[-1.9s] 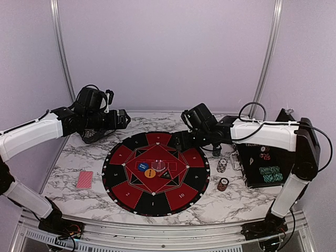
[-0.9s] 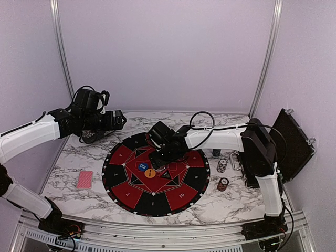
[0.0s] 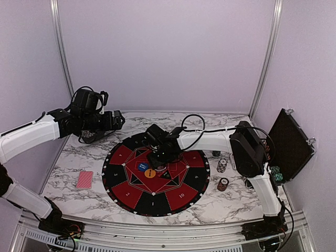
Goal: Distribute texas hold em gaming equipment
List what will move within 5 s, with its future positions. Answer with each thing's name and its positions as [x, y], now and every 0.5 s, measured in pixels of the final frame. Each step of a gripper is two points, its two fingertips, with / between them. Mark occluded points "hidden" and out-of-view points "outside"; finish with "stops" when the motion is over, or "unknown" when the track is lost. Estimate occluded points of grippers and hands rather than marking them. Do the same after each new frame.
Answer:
clear round dealer button: [160, 167] [161, 166] hidden hidden hidden hidden hidden [160, 188] [166, 188] [171, 184] [175, 183]
orange big blind button: [150, 173] [150, 173] [146, 175] [142, 178] stops
right gripper: [154, 168]/[149, 161] [156, 171]/[151, 163] [155, 178]/[149, 171] [153, 185]/[147, 178] [153, 189]/[146, 183] [153, 191]/[146, 184] [155, 192]/[148, 185] [157, 193]/[151, 186] [161, 192]/[156, 185] [166, 189]/[160, 182] [169, 186]/[164, 180]

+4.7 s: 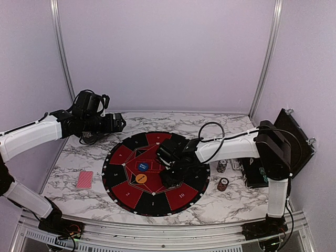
left gripper: [126, 123]/[124, 121] [125, 123]/[123, 121] [125, 123]/[123, 121] [125, 123]/[123, 121] [125, 123]/[123, 121] [125, 123]/[123, 121] [125, 125]/[123, 123] [125, 132]/[124, 129] [129, 148]/[131, 145] [140, 164]/[145, 162] [140, 173]/[148, 171]
right gripper: [168, 187]/[162, 181] [170, 186]/[165, 180] [171, 186]/[165, 180] [172, 185]/[166, 178] [173, 183]/[168, 175] [174, 183]/[168, 176] [173, 183]/[168, 176] [169, 182]/[164, 174] [171, 174]/[166, 167] [181, 164]/[176, 156] [185, 162]/[181, 155]

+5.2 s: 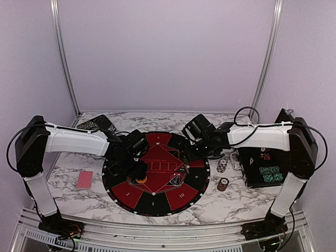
orange big blind button: [141, 178] hidden hidden hidden hidden [162, 169] stops
blue small blind button: hidden [143, 166] [143, 166] [143, 166] [143, 166] [143, 166] [143, 166] [143, 166] [139, 173] [136, 178] [135, 180]
left gripper: [137, 180]/[145, 178] [137, 184]/[145, 183] [136, 184]/[145, 183] [147, 178]/[155, 178] [158, 172]/[165, 172] [160, 169]/[168, 170] [146, 161]/[153, 162] [142, 162]/[149, 163] [136, 172]/[144, 173] [134, 176]/[142, 177] [133, 177]/[141, 178]

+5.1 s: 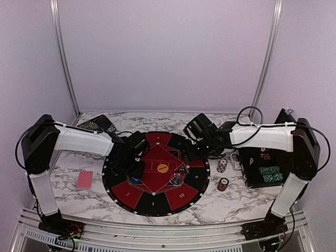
orange big blind button: [163, 169] [163, 169] [163, 169] hidden hidden hidden hidden [171, 162] stops
left gripper: [133, 177]/[141, 178] [136, 169]/[144, 170] [139, 161]/[147, 162] [131, 155]/[138, 154] [123, 148]/[130, 146] stops
right gripper: [186, 162]/[182, 155] [179, 164]/[174, 156] [171, 165]/[167, 158] [166, 170]/[161, 163] [163, 174]/[157, 168] [163, 172]/[158, 166] [165, 170]/[159, 164] [168, 163]/[163, 158] [170, 159]/[165, 154] [170, 162]/[164, 157] [170, 165]/[164, 160]

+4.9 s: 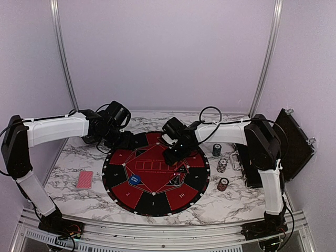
orange big blind button: [172, 161] hidden [172, 161] [172, 161] hidden hidden hidden hidden hidden [174, 151] [174, 151]
right gripper: [170, 165]/[164, 159] [171, 167]/[166, 161] [174, 164]/[169, 159] [174, 164]/[169, 159] [173, 166]/[167, 161] [175, 163]/[169, 158] [175, 158]/[169, 153] [177, 157]/[171, 152] [180, 157]/[174, 152] [184, 157]/[178, 152] [189, 171]/[182, 165]

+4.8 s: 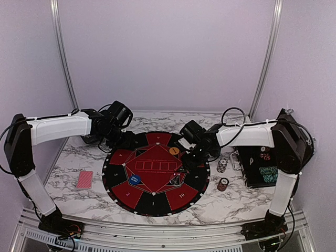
black triangular all-in marker: [182, 169] [182, 169] [182, 169] [182, 169] [178, 166] [169, 163] [156, 159] [148, 154] [146, 151] stops
left gripper: [127, 149]/[133, 146] [127, 149]/[133, 146] [127, 149]/[133, 146] [127, 149]/[133, 146] [126, 149]/[133, 146] [126, 149]/[133, 146] [119, 149]/[126, 147] [115, 149]/[122, 147] stops
right gripper: [188, 171]/[182, 164] [189, 172]/[183, 166] [188, 173]/[182, 167] [188, 175]/[182, 169] [184, 173]/[178, 167] [174, 170]/[167, 164] [162, 167]/[155, 161] [154, 162]/[147, 156] [153, 159]/[146, 154] stops

